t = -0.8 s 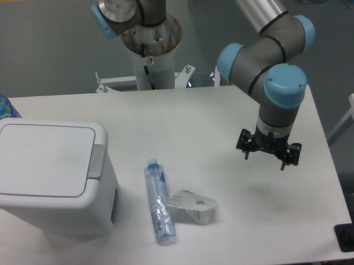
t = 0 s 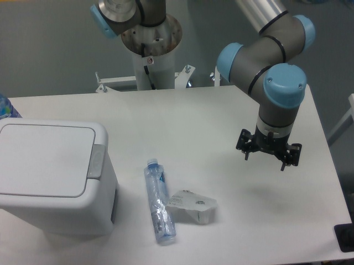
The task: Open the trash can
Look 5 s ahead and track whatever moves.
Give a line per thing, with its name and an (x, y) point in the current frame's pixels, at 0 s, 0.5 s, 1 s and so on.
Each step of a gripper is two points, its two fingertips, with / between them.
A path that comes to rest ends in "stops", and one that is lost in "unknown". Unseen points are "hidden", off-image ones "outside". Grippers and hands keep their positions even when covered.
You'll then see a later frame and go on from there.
gripper: (282, 167)/(249, 157) (274, 169)/(240, 162) (258, 177)/(223, 174) (233, 181)/(195, 176) (211, 179)/(169, 172) (180, 178)/(137, 168) (150, 178)/(107, 166) (146, 174)/(104, 163) (143, 170)/(101, 158) (139, 170)/(98, 158) (139, 170)/(97, 158)

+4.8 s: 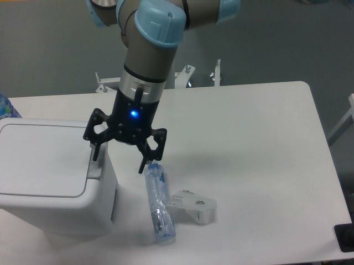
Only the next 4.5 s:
white trash can lid: (44, 160) (44, 160) (44, 160) (25, 148) (2, 143) stops
gripper: (139, 170)/(97, 158) (139, 170)/(97, 158) (140, 174)/(98, 162) (145, 176)/(104, 165) (145, 176)/(104, 165) (151, 176)/(108, 166) (207, 178)/(165, 173) (271, 182)/(234, 181) (296, 169)/(259, 168) (291, 168)/(256, 162)

